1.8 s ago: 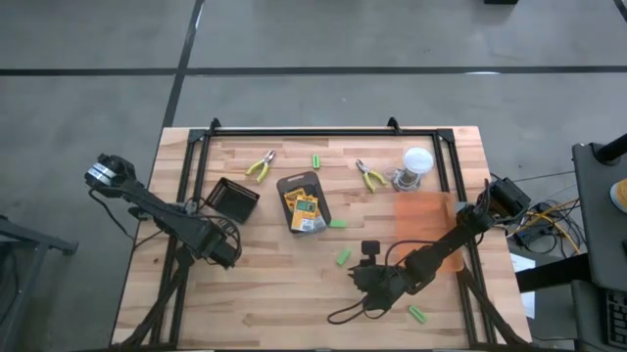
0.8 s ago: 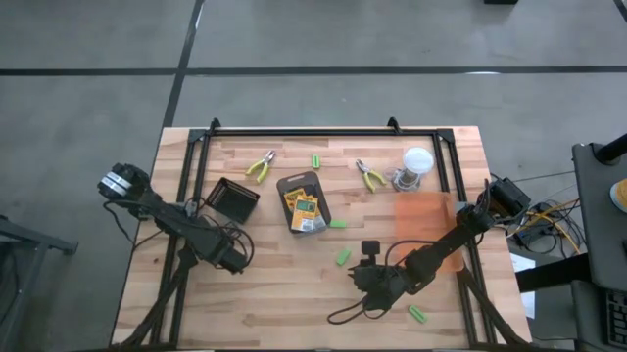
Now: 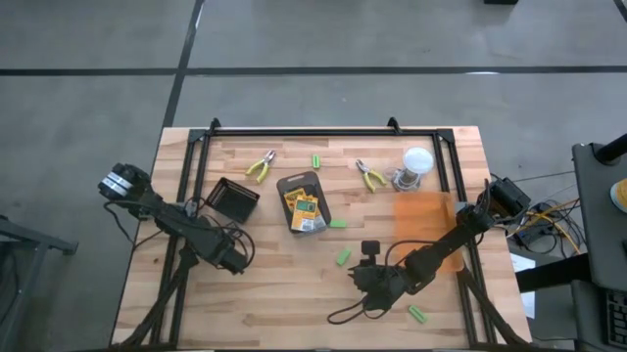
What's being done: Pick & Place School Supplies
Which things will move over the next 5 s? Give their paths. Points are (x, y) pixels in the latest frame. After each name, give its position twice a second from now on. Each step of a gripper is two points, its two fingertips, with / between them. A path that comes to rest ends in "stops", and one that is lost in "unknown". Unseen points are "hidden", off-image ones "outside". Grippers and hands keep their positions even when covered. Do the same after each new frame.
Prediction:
robot's left gripper: (212, 242)/(217, 239) (215, 234)/(221, 231) (220, 217)/(225, 215) (223, 203)/(229, 201) (224, 188)/(230, 187) (231, 184)/(237, 183) (233, 191)/(238, 191) (237, 197)/(243, 197) (237, 200)/(243, 200) (239, 200)/(246, 200) (244, 183)/(252, 184)

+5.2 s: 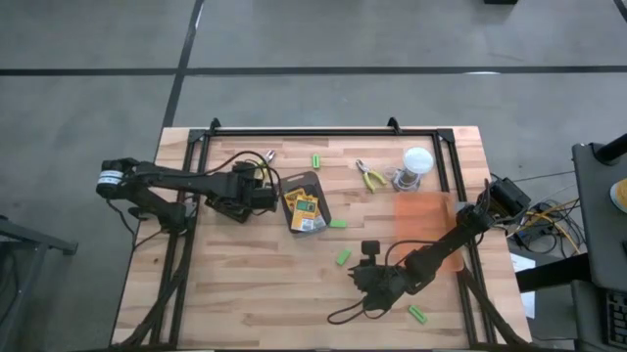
robot's left gripper: (246, 177)/(254, 179) (254, 178)/(262, 181) (277, 190)/(283, 196) (291, 213)/(294, 221) (292, 220)/(295, 229) (279, 218)/(280, 228) (256, 207)/(257, 217) (255, 209)/(256, 219) (249, 210)/(250, 219) (242, 206)/(246, 213) (239, 203)/(244, 210)

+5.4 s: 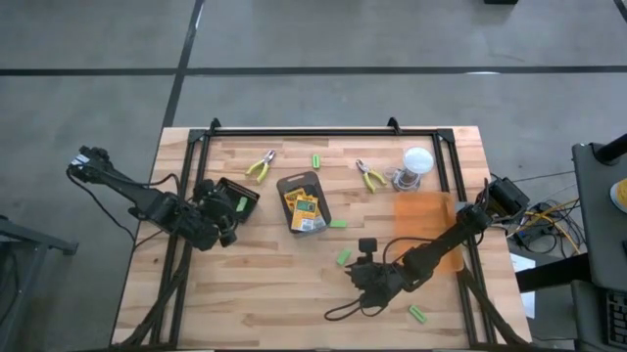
robot's right gripper: (345, 272)/(345, 268) (345, 272)/(345, 268) (345, 269)/(344, 266) (341, 277)/(341, 273) (337, 273)/(338, 269) (335, 266)/(337, 263) (333, 251)/(335, 247) (332, 244)/(336, 237) (335, 240)/(338, 232) (342, 223)/(345, 215) (342, 224)/(343, 215)

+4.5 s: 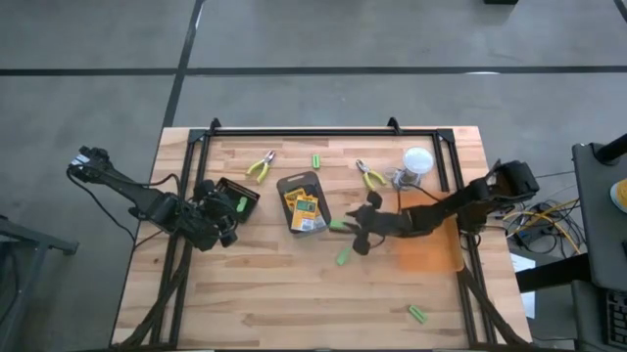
green battery pack: (337, 224) (337, 224) (337, 224) (337, 223) (337, 223) (337, 218) (337, 214) (335, 221) (323, 232) (313, 237) (307, 238)
robot's left gripper: (240, 202)/(244, 210) (240, 202)/(244, 210) (240, 202)/(244, 210) (241, 203)/(244, 211) (241, 203)/(244, 211) (241, 203)/(244, 211) (241, 203)/(244, 211) (241, 203)/(244, 211) (240, 203)/(244, 211) (243, 204)/(247, 211) (263, 219)/(267, 223)
robot's right gripper: (342, 223)/(345, 215) (342, 224)/(343, 215) (337, 229)/(338, 218) (336, 227)/(337, 217) (336, 226)/(337, 221) (336, 223)/(337, 218) (338, 212)/(339, 207) (337, 226)/(337, 220) (323, 237)/(323, 230) (314, 241)/(313, 234) (308, 243)/(307, 236)

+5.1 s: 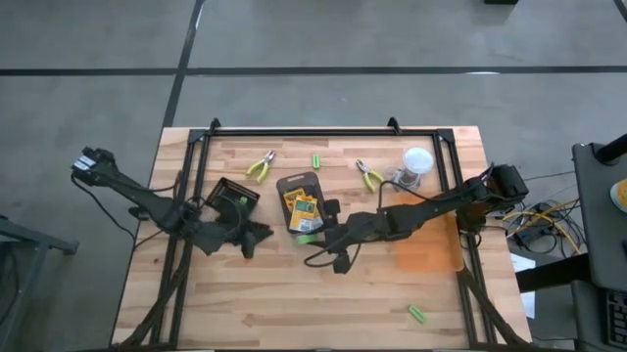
green battery pack: (307, 239) (306, 239) (306, 240) (305, 239) (302, 239) (300, 239) (300, 240) (300, 240) (300, 239) (282, 219) (253, 205)
robot's left gripper: (269, 226)/(273, 231) (287, 244)/(289, 249) (291, 233)/(295, 238) (294, 236)/(297, 241) (296, 235)/(298, 239) (296, 234)/(298, 239) (296, 236)/(297, 238) (296, 236)/(297, 237) (295, 235)/(296, 237) (280, 218)/(281, 219) (251, 202)/(252, 203)

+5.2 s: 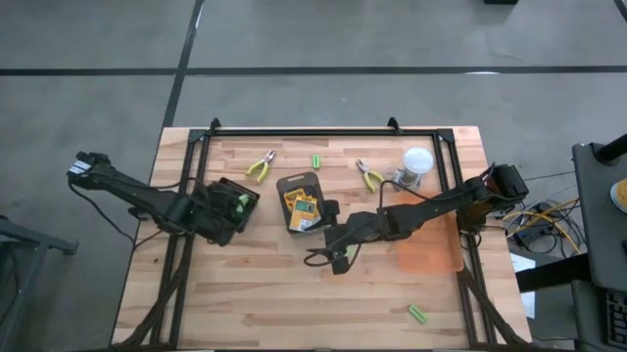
robot's left gripper: (238, 199)/(240, 200) (232, 198)/(235, 200) (227, 199)/(229, 201) (239, 201)/(242, 204) (261, 209)/(264, 213) stops
robot's right gripper: (307, 250)/(305, 231) (307, 250)/(305, 231) (307, 249)/(305, 231) (309, 249)/(307, 229) (319, 234)/(321, 215) (337, 243)/(341, 227) (352, 264)/(349, 249) (350, 263)/(342, 250) stops

